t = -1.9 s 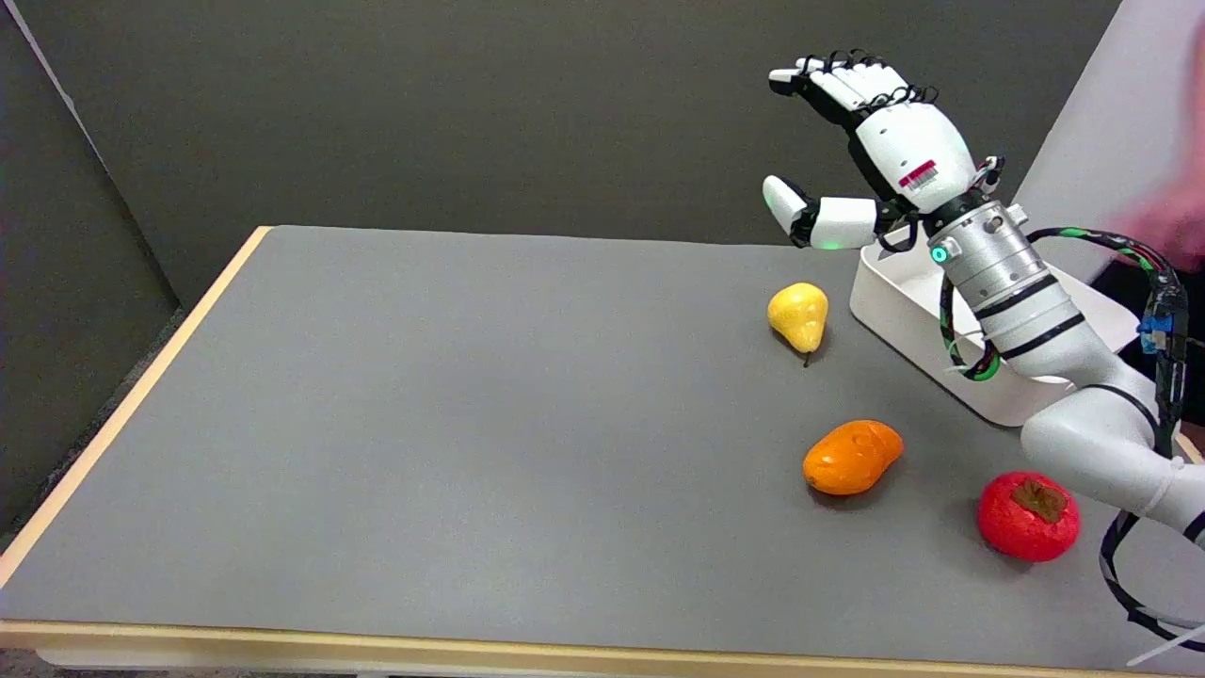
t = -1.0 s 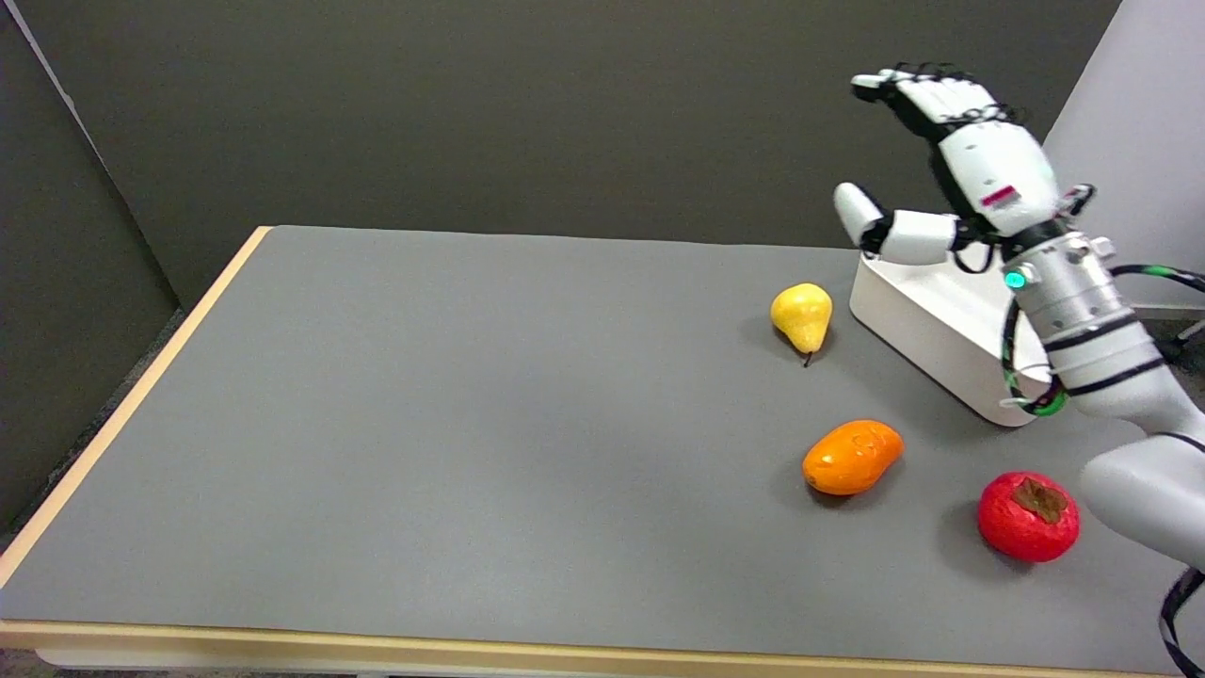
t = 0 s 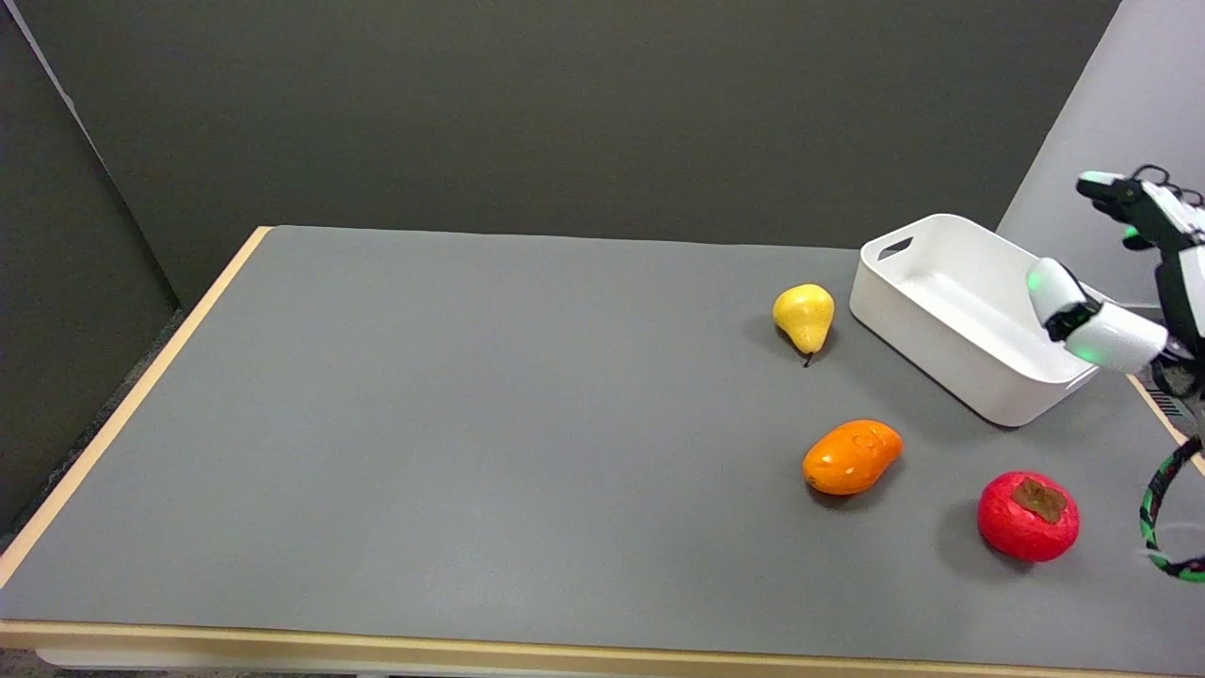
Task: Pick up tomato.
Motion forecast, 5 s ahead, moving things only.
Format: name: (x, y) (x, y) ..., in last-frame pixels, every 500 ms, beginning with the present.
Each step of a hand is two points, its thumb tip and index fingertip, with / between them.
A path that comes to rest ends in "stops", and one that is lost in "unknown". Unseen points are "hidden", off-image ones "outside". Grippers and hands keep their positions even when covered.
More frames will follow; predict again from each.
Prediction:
white five-fingered robot hand: (1039, 267)/(1081, 181) (1107, 303)/(1164, 220) (1178, 325)/(1198, 245) outside outside outside outside (1171, 456)/(1115, 358) (1152, 489)/(1108, 387) (1115, 517)/(1079, 413) (1069, 531)/(1030, 428)

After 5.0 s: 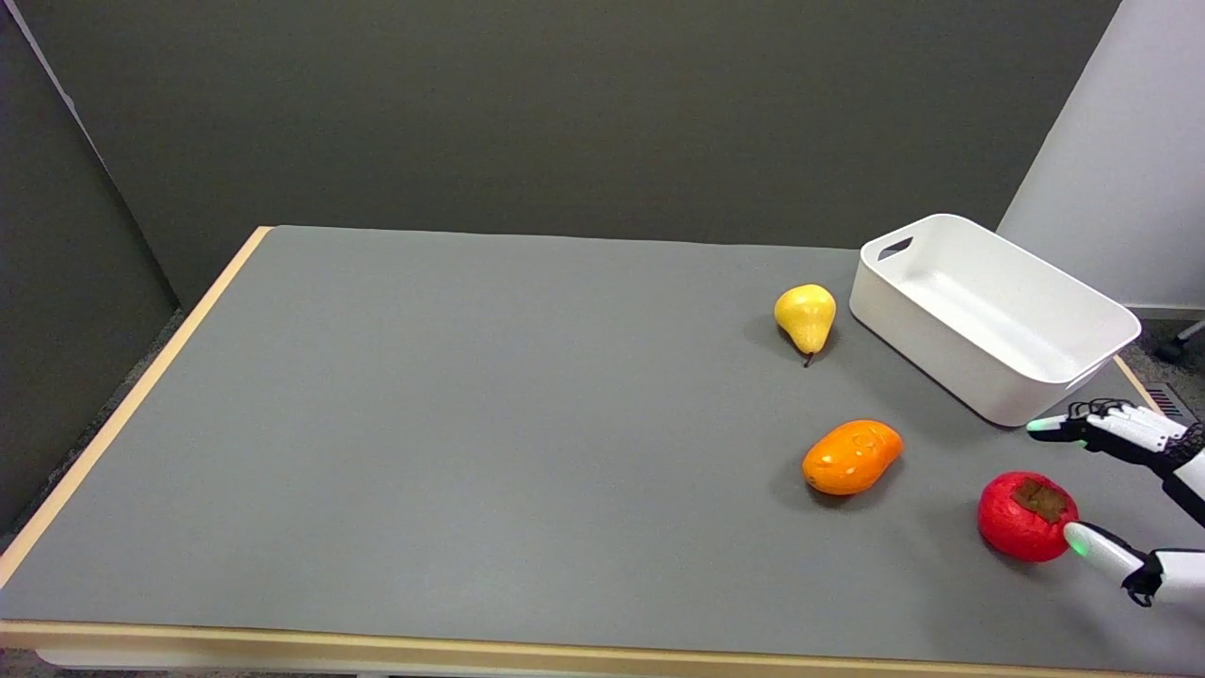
red tomato: (1028, 516) (1028, 516) (1022, 521) (1021, 522) (1021, 522) (1023, 525) (1029, 529) (1040, 529) (1105, 441) (1177, 333) (1165, 217)
white five-fingered robot hand: (1069, 531)/(1030, 428) (1054, 550)/(1013, 446) (1035, 561)/(993, 459) (1023, 559)/(979, 458) (1016, 567)/(968, 459) (1014, 572)/(973, 477) (1013, 575)/(986, 493) (1011, 580)/(1010, 481) (1062, 487)/(1087, 391) (1122, 375)/(1171, 284) (1111, 254)/(1167, 164)

